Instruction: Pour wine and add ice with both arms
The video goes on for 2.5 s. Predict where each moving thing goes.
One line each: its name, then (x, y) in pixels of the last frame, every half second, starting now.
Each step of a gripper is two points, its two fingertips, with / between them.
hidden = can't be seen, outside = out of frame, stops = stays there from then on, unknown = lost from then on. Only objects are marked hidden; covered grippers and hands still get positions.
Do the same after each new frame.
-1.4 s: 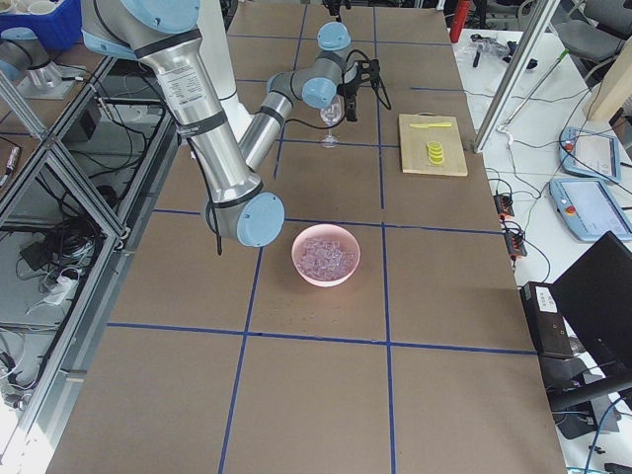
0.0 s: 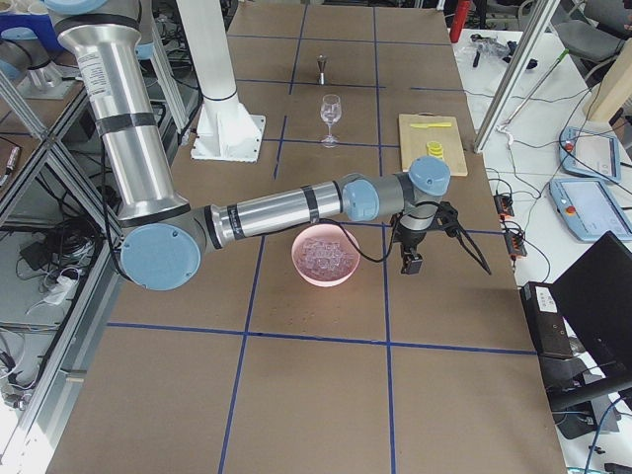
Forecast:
robot's right gripper: (394, 243)/(404, 271) (401, 267)/(410, 297) (375, 298)/(377, 332) (368, 302)/(366, 338) stops

